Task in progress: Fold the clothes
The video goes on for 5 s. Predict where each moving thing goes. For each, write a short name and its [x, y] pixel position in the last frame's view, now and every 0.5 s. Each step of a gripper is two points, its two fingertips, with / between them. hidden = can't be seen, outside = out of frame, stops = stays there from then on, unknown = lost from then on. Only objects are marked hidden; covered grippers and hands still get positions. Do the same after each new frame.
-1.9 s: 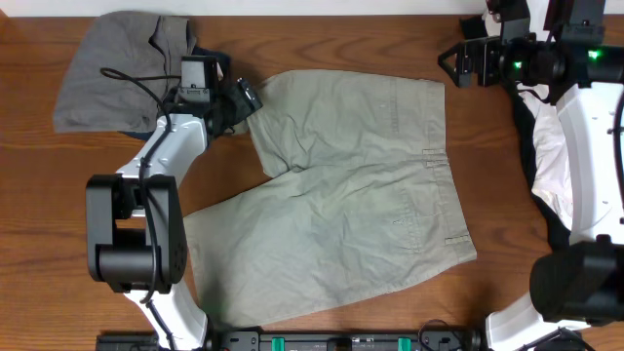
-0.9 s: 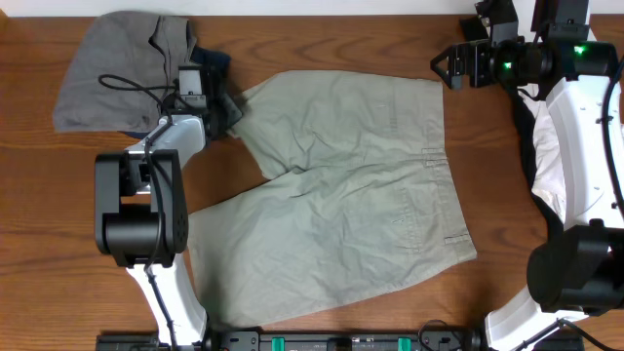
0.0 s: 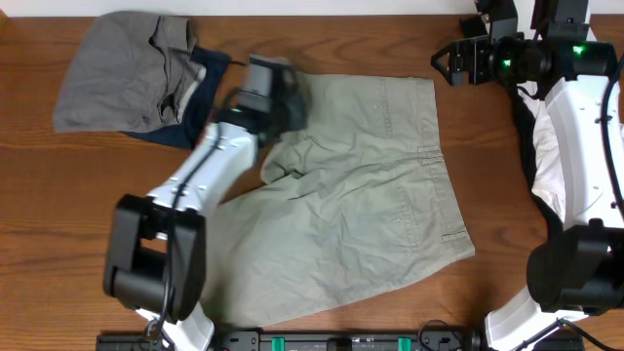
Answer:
robot's left gripper: [300, 109]/[301, 109] [336, 148]/[341, 149] [316, 151]/[348, 154] [281, 129]/[314, 135] [295, 116]/[323, 133] [310, 123]/[328, 139] [319, 130]/[319, 131] [276, 107]/[277, 107] [216, 144]/[217, 144] [191, 175]/[192, 174] [177, 179]/[200, 169]
robot's right gripper: [433, 58]/[472, 50] [469, 20]/[516, 10] [486, 11]/[535, 3] [485, 21]/[532, 15] [484, 24]/[531, 18] [483, 26]/[530, 20] [483, 26]/[530, 20] [483, 27]/[530, 21] [478, 33]/[525, 25] [460, 56]/[503, 51] [422, 76]/[458, 70]

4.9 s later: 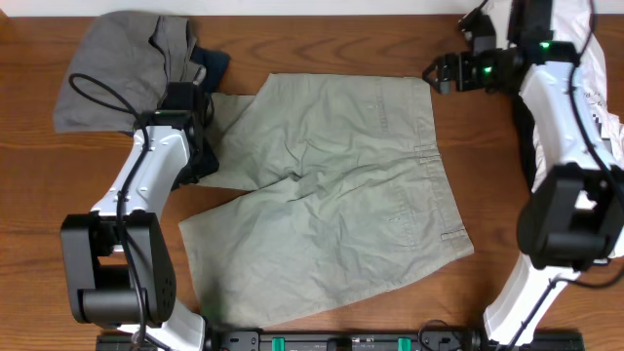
olive green shorts: [326, 199] [326, 199] [326, 198] [329, 194] [334, 187] stops
robot's left gripper: [178, 179]/[199, 170] [170, 161]/[201, 146] [170, 147]/[203, 133] [171, 145]/[204, 131] [171, 141]/[206, 130] [146, 164]/[191, 149] [148, 235]/[189, 206] [204, 274]/[239, 249] [227, 300]/[263, 282] [232, 304]/[269, 283] [255, 285]/[257, 283]
robot's right gripper: [423, 75]/[460, 70] [421, 81]/[449, 76] [418, 87]/[424, 86] [450, 93]/[450, 93] [465, 103]/[468, 103] [485, 73]/[533, 81] [469, 137]/[521, 157] [443, 200]/[488, 221] [418, 233]/[461, 248] [413, 232]/[455, 245] [414, 237]/[456, 250]

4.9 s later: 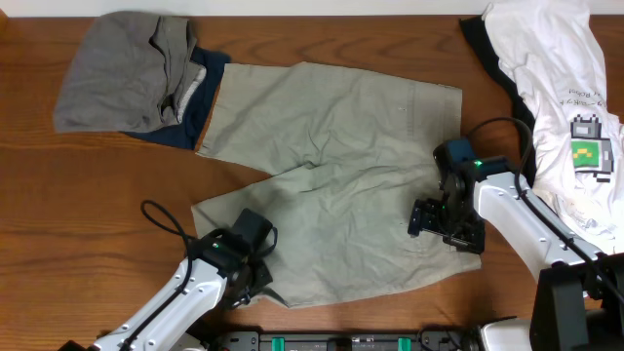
olive green shorts: [332, 184] [332, 184] [332, 180] [334, 170] [340, 165] [347, 177] [348, 164] [349, 156] [345, 156] [330, 159] [331, 158]
robot's left gripper: [252, 288]/[255, 287] [259, 278]/[261, 276] [256, 284]/[256, 284] [254, 269]/[255, 268] [244, 259]/[245, 258] [236, 253]/[237, 253] [257, 163]/[258, 163] [273, 123]/[274, 123] [258, 142]/[260, 142] [252, 187]/[253, 187] [227, 157]/[252, 152]
robot's right gripper: [413, 235]/[456, 248] [424, 271]/[452, 282] [438, 269]/[438, 269] [450, 229]/[450, 229] [467, 229]/[467, 229] [482, 226]/[482, 226] [478, 158]/[478, 158] [468, 126]/[468, 126] [457, 128]/[457, 128] [446, 131]/[446, 131] [456, 121]/[461, 123]

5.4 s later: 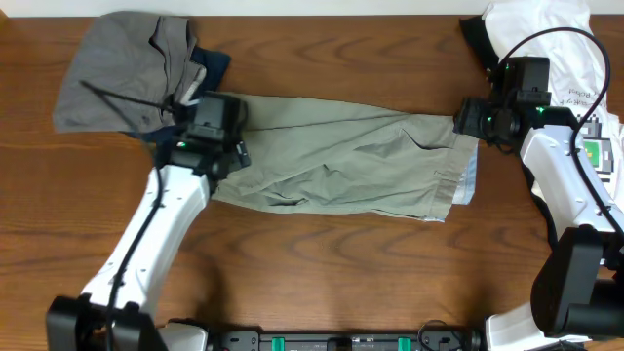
olive green shorts: [336, 158] [336, 158] [336, 158] [336, 158] [336, 157] [336, 157] [336, 157] [335, 157] [335, 157] [332, 159] [326, 168]
robot's left gripper: [181, 163]/[228, 149] [212, 171]/[252, 171] [240, 186]/[263, 193] [249, 186]/[255, 187] [250, 107]/[257, 107] [223, 114]/[265, 114] [193, 164]/[231, 145] [211, 170]/[227, 162] [219, 167]/[220, 167] [209, 175]/[210, 175] [192, 223]/[221, 210]

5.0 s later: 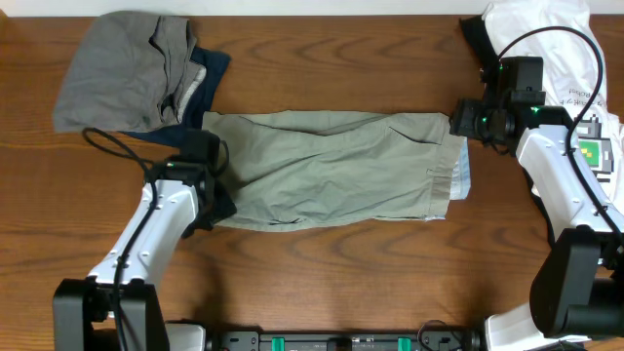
olive green shorts: [326, 168] [326, 168] [326, 168] [326, 168] [326, 168] [326, 168] [326, 168] [326, 168] [321, 165] [327, 179] [314, 176]
robot's left gripper: [192, 223]/[221, 210] [183, 178]/[217, 163] [202, 176]/[229, 168] [217, 170]/[217, 170] [216, 169]/[217, 169] [217, 169]/[218, 169] [217, 169]/[218, 169] [217, 169]/[218, 169] [217, 169]/[218, 169] [219, 172]/[220, 172] [225, 177]/[226, 177]
robot's right gripper: [451, 117]/[478, 123] [450, 119]/[479, 125] [449, 126]/[479, 133] [447, 131]/[479, 138] [450, 150]/[473, 157] [440, 164]/[462, 170] [440, 163]/[469, 171] [450, 163]/[476, 170] [428, 149]/[433, 150] [450, 172]/[450, 172] [456, 128]/[456, 128]

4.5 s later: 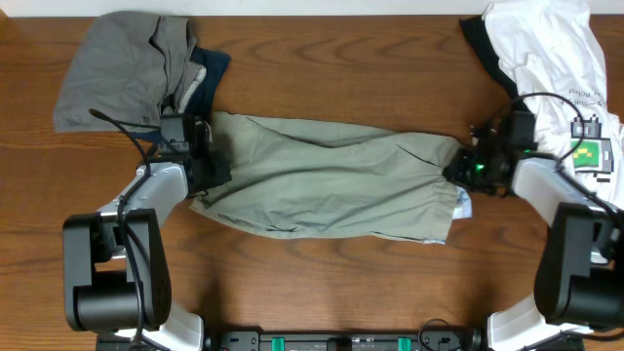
olive green shorts: [327, 179] [314, 176] [302, 172] [282, 172] [270, 170] [263, 175] [257, 177] stops
robot's left gripper: [219, 172]/[220, 172] [225, 177]/[226, 177] [224, 176]/[225, 176] [223, 176]/[224, 175] [222, 176]/[223, 175] [218, 177]/[219, 176] [162, 151]/[187, 139] [159, 151]/[184, 139] [157, 151]/[183, 138] [164, 162]/[189, 149] [168, 167]/[193, 154]
robot's right gripper: [450, 172]/[450, 172] [456, 128]/[456, 128] [335, 119]/[335, 119] [259, 129]/[259, 129] [200, 154]/[228, 140] [240, 125]/[282, 107] [271, 144]/[277, 142] [240, 194]/[240, 194] [227, 209]/[227, 209] [226, 219]/[236, 206] [272, 159]/[300, 131]

